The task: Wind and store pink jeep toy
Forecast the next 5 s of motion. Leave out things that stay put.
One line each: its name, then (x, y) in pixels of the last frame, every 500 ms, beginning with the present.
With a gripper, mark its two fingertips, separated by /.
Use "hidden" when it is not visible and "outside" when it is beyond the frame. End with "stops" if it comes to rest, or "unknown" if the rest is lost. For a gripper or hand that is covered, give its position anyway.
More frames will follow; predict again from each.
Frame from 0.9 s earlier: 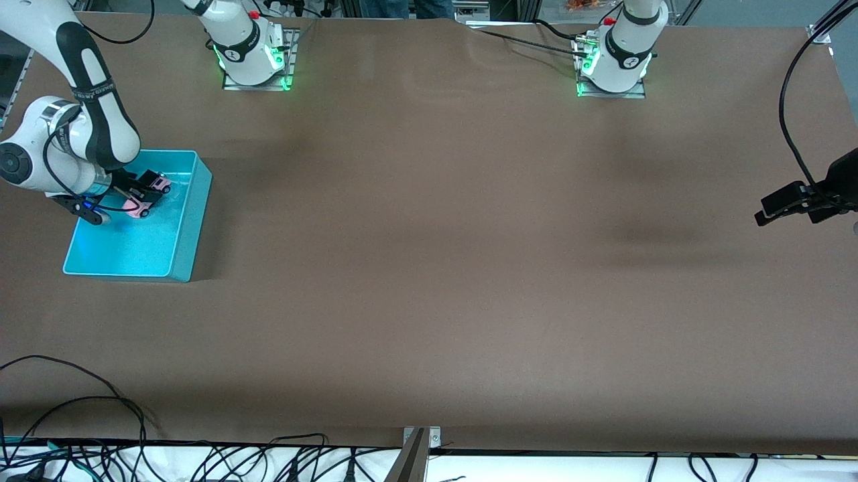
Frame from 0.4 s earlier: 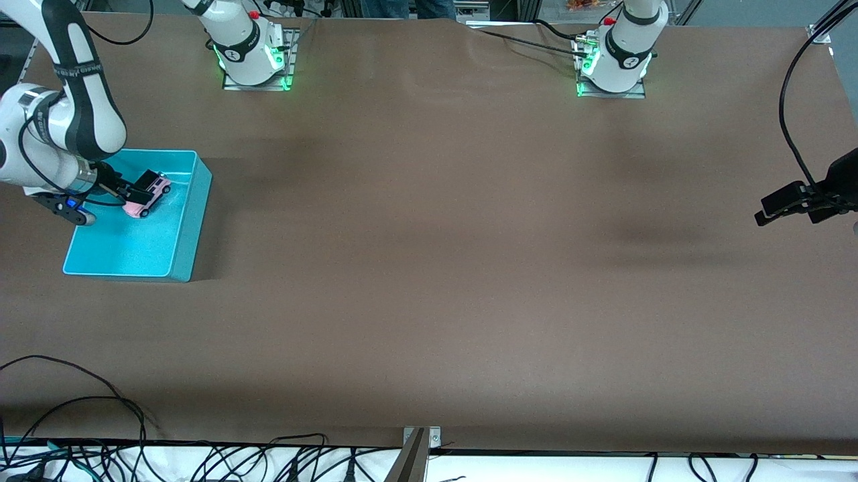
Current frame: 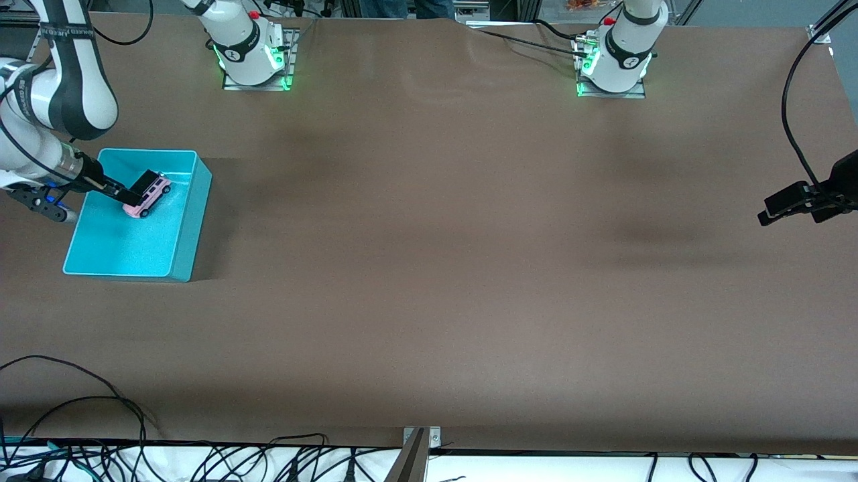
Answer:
robot's right gripper: (107, 183)/(139, 201) (107, 175)/(142, 191) (88, 153)/(124, 169) (91, 154)/(131, 168) (71, 163)/(116, 175) (50, 167)/(98, 177) (46, 162)/(95, 172) (42, 159)/(90, 170) (36, 159)/(85, 169) (25, 153)/(76, 162) (25, 153)/(76, 162)

